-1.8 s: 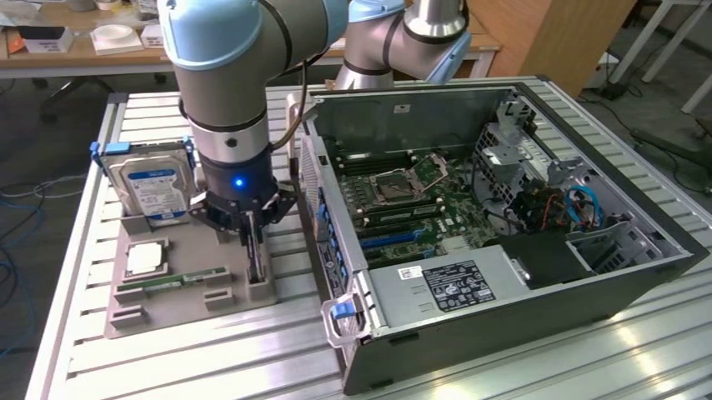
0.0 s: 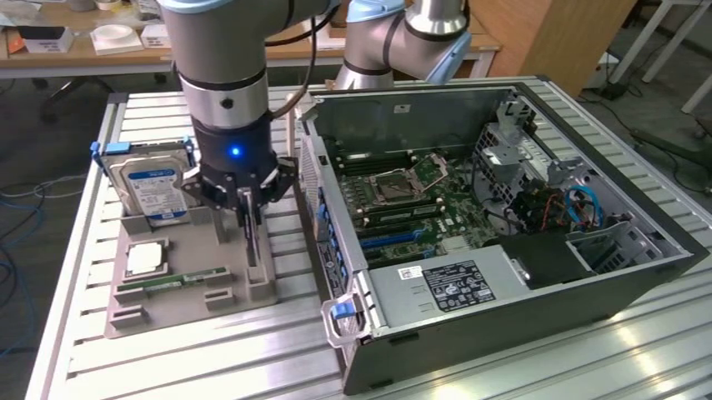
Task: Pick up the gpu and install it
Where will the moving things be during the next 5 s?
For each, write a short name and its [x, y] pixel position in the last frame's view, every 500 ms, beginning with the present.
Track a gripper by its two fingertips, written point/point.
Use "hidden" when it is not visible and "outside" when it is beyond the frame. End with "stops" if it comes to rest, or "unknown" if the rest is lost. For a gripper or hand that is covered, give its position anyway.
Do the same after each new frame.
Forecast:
graphics card: [250, 224] [249, 218] [248, 213] [247, 206] [245, 195] [244, 186] [243, 177] [241, 166] [239, 155] [238, 144] [239, 137]
gripper: [257, 222]/[244, 224] [256, 219]/[243, 220] [256, 214]/[243, 216] [254, 204]/[241, 206] [253, 193]/[239, 195] [252, 184]/[237, 186] [251, 174]/[236, 176] [249, 164]/[234, 166] [248, 155]/[232, 157] [246, 145]/[230, 147] [245, 134]/[228, 135]

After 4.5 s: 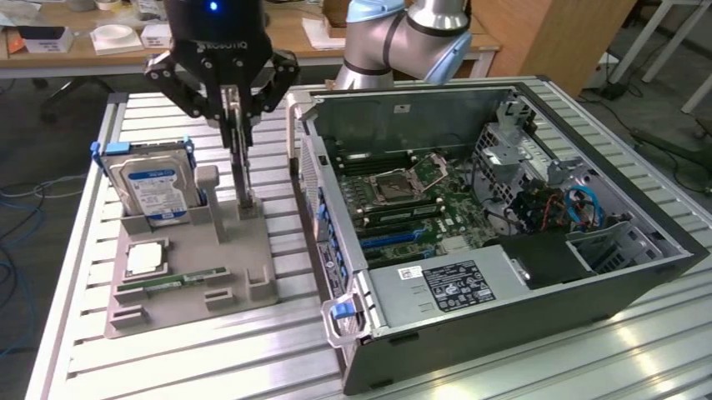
graphics card: [238, 144] [239, 137] [240, 130] [241, 123] [243, 116] [267, 114] [290, 112] [311, 110] [330, 109] [349, 107] [367, 106]
gripper: [246, 145]/[230, 147] [245, 134]/[228, 135] [243, 123]/[226, 124] [243, 119]/[226, 121] [252, 119]/[235, 120] [274, 117]/[258, 118] [295, 115]/[279, 116] [314, 113]/[298, 115] [332, 112]/[316, 113] [349, 110]/[335, 112] [368, 109]/[354, 110]

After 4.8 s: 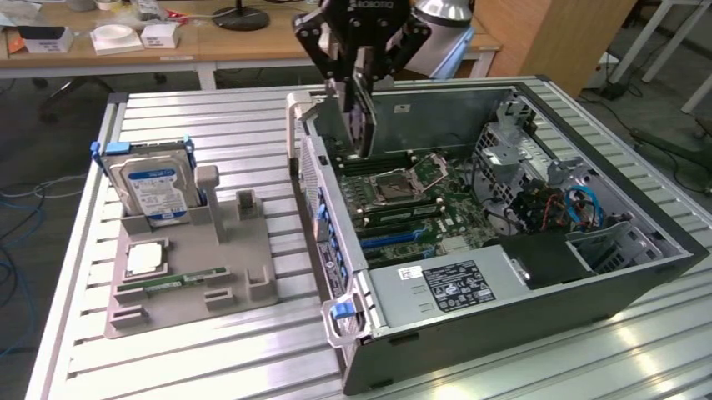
graphics card: [359, 107] [378, 106] [396, 104] [412, 103] [428, 102] [442, 101] [448, 100] [455, 100] [461, 99] stops
gripper: [360, 109]/[346, 111] [379, 108]/[365, 109] [394, 107]/[380, 108] [408, 105]/[395, 107] [425, 104]/[411, 105] [440, 103]/[428, 104] [455, 102]/[442, 103] [469, 100]/[457, 101] stops

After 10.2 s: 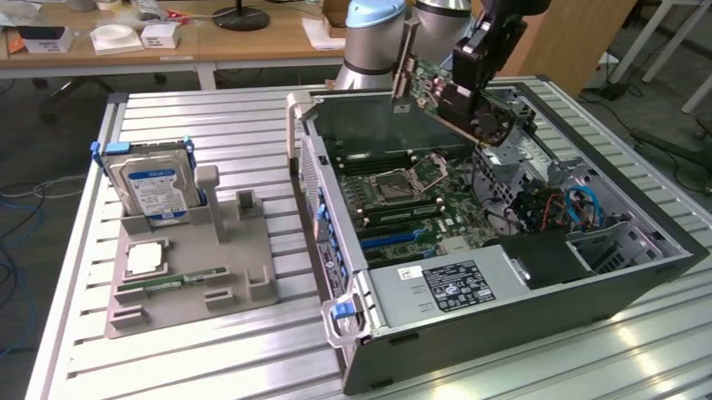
graphics card: [455, 101] [453, 102] [452, 103] [451, 104] [451, 105] [451, 106] [451, 108] [451, 110] stops

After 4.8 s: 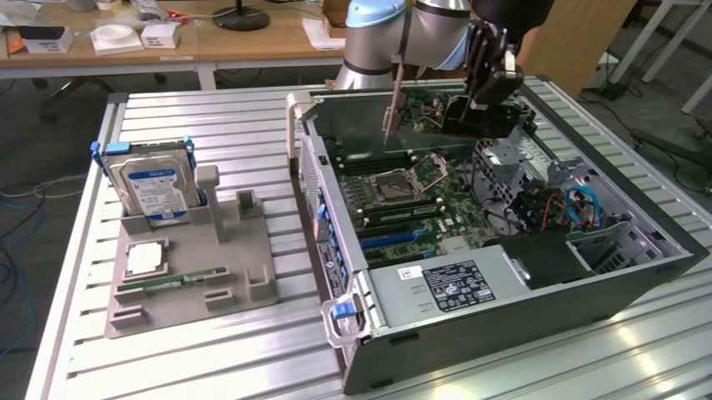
graphics card: [452, 114] [452, 117] [453, 118] [452, 120] [452, 121] [450, 123] [448, 126] [446, 128] [444, 131] [443, 133] [442, 136]
gripper: [466, 114]/[468, 122] [465, 115]/[469, 124] [465, 117]/[469, 125] [463, 118]/[468, 127] [463, 118]/[468, 127] [459, 121]/[465, 129] [458, 123]/[464, 132] [457, 125]/[463, 133] [456, 127]/[461, 136] stops

